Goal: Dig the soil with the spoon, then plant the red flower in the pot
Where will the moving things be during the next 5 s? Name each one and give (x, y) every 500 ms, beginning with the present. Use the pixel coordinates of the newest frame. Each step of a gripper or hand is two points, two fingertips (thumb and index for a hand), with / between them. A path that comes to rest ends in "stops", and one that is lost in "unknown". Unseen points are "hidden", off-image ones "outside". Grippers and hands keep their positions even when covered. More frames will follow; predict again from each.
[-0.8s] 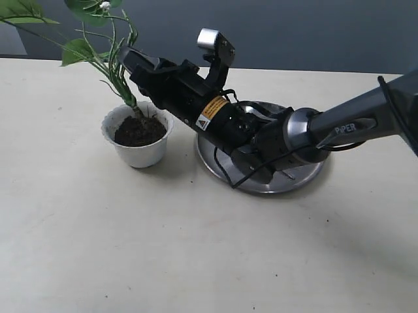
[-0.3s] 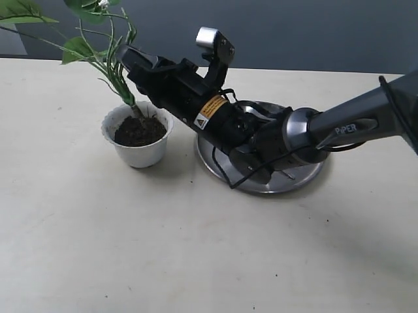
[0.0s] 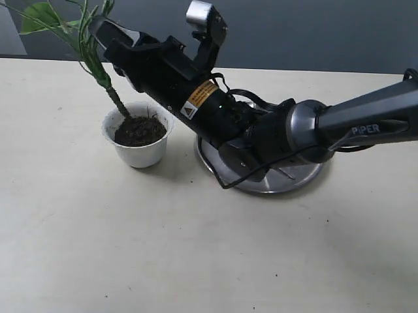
red artificial flower with green leaves: (67, 27) (145, 27) (109, 93) (73, 160) (83, 200) (98, 222) (98, 226) (98, 227) (98, 227) (98, 227) (92, 218)
robot's right gripper: (97, 23)/(99, 24) (171, 38)/(174, 39) (204, 37)/(207, 37) (115, 158)/(119, 154) (143, 204)/(146, 201) (140, 218)/(162, 202) (116, 192)/(132, 186) (140, 180)/(140, 180) (254, 136)/(254, 136) (330, 164)/(330, 164) outside

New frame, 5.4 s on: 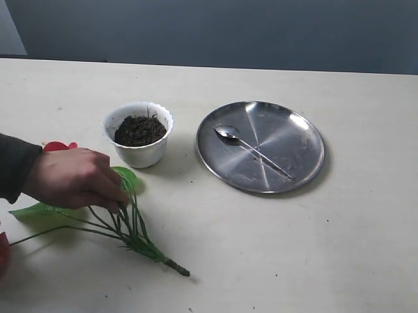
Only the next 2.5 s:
red artificial flower with green leaves: (88, 211) (83, 203) (83, 203) (83, 203) (89, 190) (104, 158)
white pot with soil: (138, 134) (138, 134) (139, 134) (176, 180) (215, 232) (219, 248)
human hand: (118, 210)/(127, 201) (105, 174)/(116, 165) (105, 138)/(115, 125) (142, 163)/(155, 145) (172, 191)/(187, 172) (163, 166)/(169, 154)

